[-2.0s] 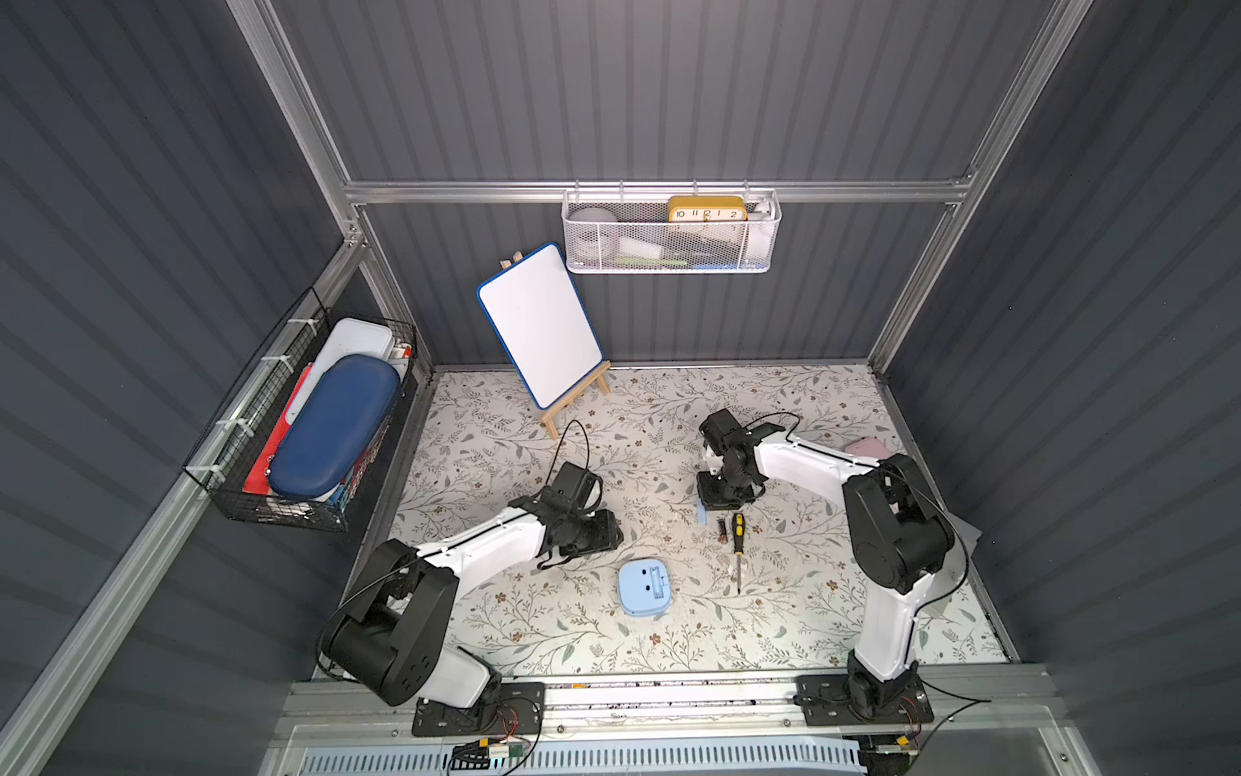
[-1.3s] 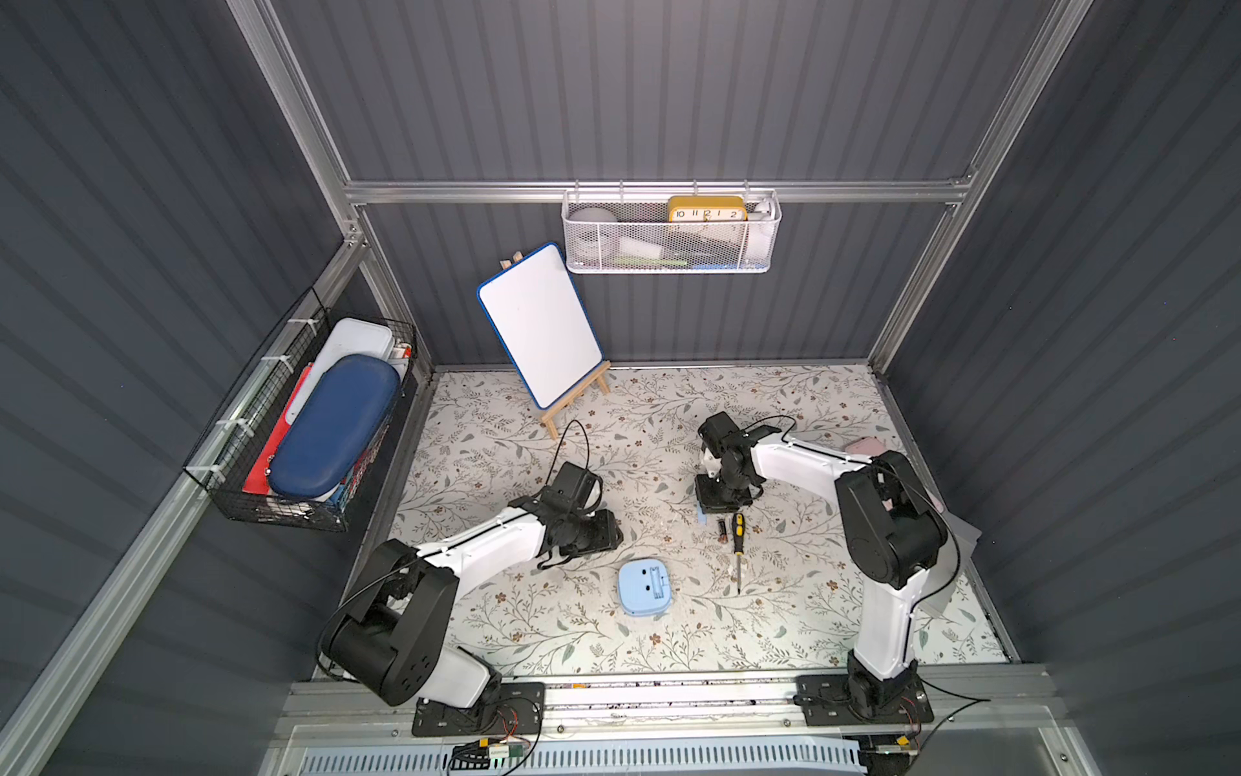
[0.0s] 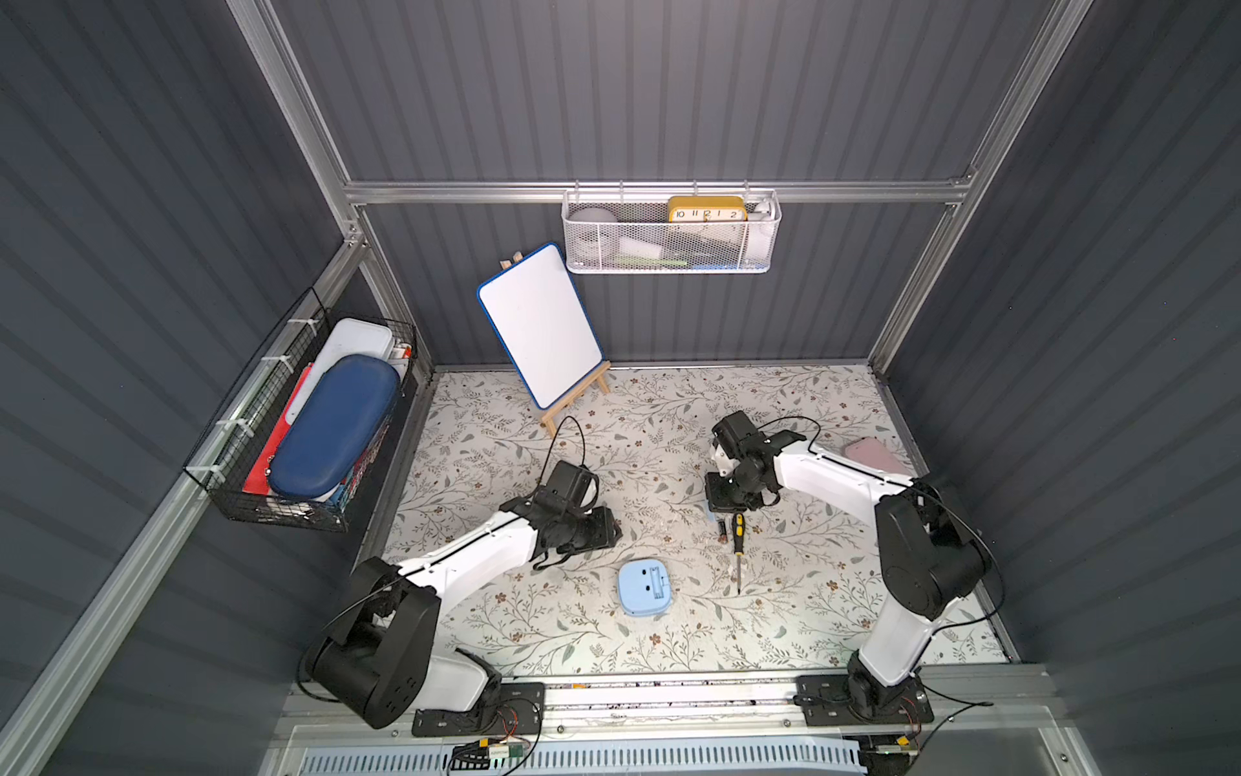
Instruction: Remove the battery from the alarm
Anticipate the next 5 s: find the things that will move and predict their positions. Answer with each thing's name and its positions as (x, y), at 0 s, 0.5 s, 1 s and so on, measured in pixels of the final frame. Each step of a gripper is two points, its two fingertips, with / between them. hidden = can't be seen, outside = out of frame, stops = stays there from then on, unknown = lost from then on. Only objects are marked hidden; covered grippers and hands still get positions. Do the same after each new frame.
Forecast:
small blue battery cover: (710, 506) (714, 512) (706, 524) (694, 553) (676, 581) (665, 576) stops
left gripper: (620, 537)/(619, 528) (620, 532)/(619, 522) (619, 538)/(619, 529) (617, 551)/(616, 543) (615, 568)/(613, 561) (617, 577)/(616, 569) (622, 584)/(622, 576) stops
right gripper: (712, 510)/(708, 502) (717, 516)/(714, 508) (711, 528)/(710, 520) (700, 556)/(700, 549) (682, 582)/(682, 576) (671, 576)/(671, 570) (665, 576)/(665, 570) stops

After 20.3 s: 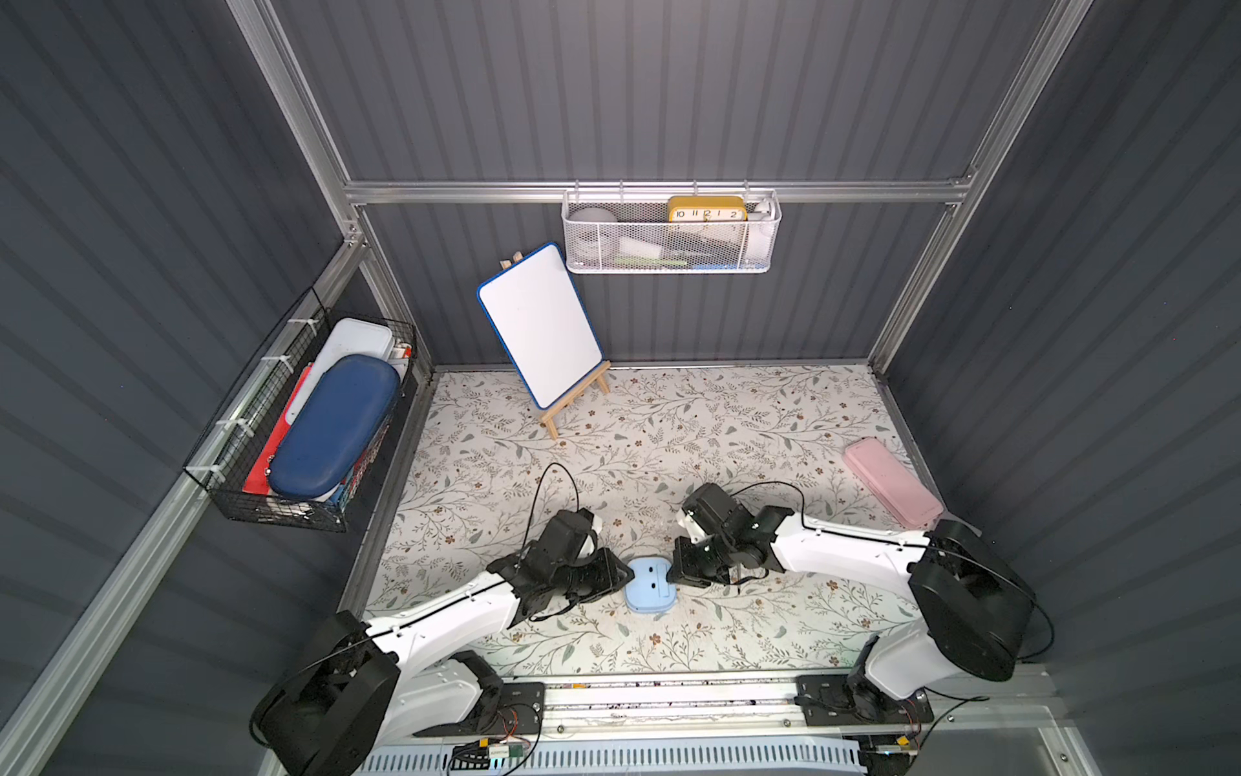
light blue alarm clock: (650, 584) (650, 584) (650, 584) (651, 584) (651, 584) (650, 584) (650, 584) (650, 584) (651, 584) (676, 579) (690, 584)
small blue battery cover: (663, 582) (663, 582) (663, 582) (664, 582) (665, 582) (663, 582) (663, 582) (663, 582) (665, 581) (686, 569) (704, 578)
left gripper: (632, 580)/(632, 572) (632, 580)/(632, 572) (634, 580)/(634, 572) (634, 580)/(634, 572) (634, 580)/(634, 572) (632, 580)/(631, 572) (622, 587)/(621, 579) (628, 616)/(628, 607) (641, 623)/(639, 613) (652, 598)/(650, 589) (658, 553)/(656, 543)
right gripper: (667, 580)/(667, 574) (665, 582)/(665, 576) (661, 582)/(661, 576) (666, 582)/(666, 575) (668, 582)/(668, 575) (666, 580)/(665, 572) (664, 558)/(661, 550) (651, 545)/(647, 537) (655, 553)/(651, 545) (672, 547)/(668, 539) (691, 548)/(685, 540)

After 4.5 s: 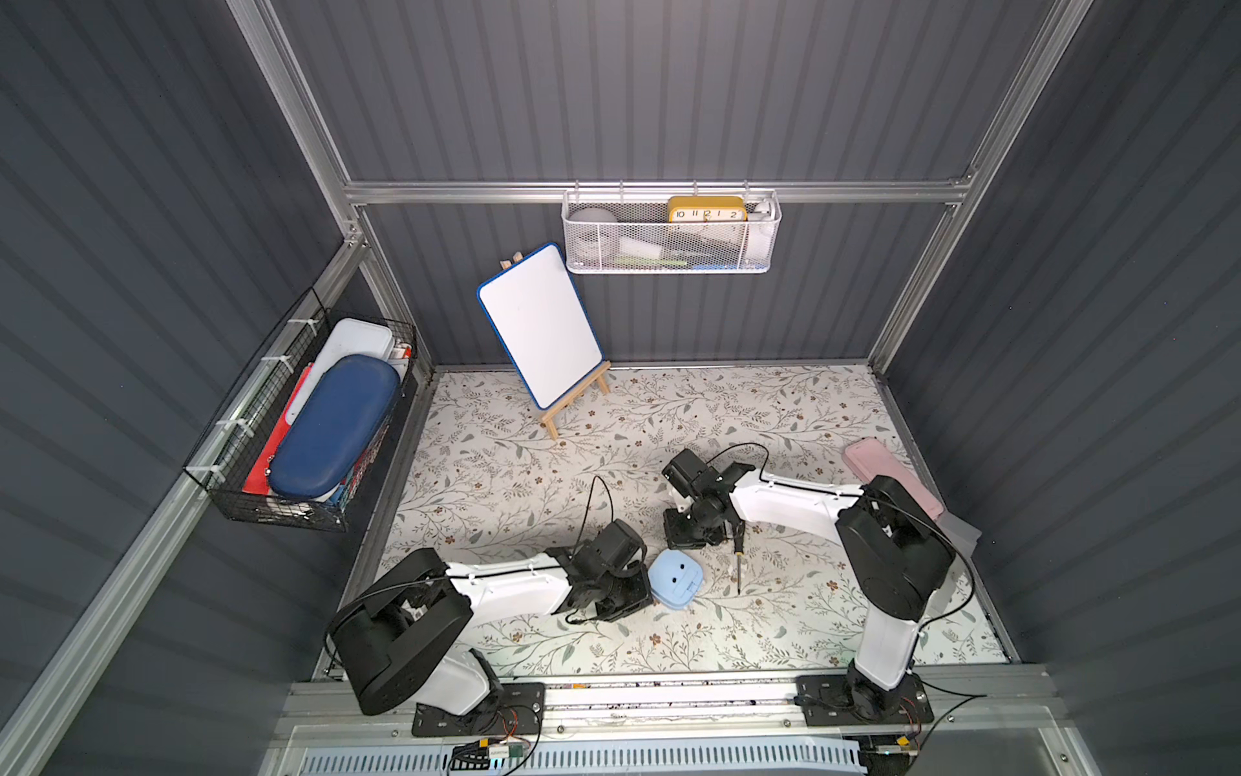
left gripper: (652, 601)/(650, 592) (661, 555)/(659, 545) (620, 533)/(622, 517) (619, 535)/(624, 516) (621, 535)/(628, 513) (624, 536)/(632, 513) (627, 538)/(634, 515) (628, 540)/(636, 519) (626, 547)/(634, 524) (630, 557)/(639, 535) (648, 565)/(663, 548)
right gripper: (671, 547)/(667, 539) (692, 545)/(686, 537) (679, 581)/(669, 562) (676, 587)/(665, 559) (678, 585)/(668, 555) (674, 591)/(663, 561) (670, 601)/(658, 570) (671, 607)/(660, 574) (667, 606)/(655, 575) (678, 611)/(663, 578) (690, 618)/(671, 583)

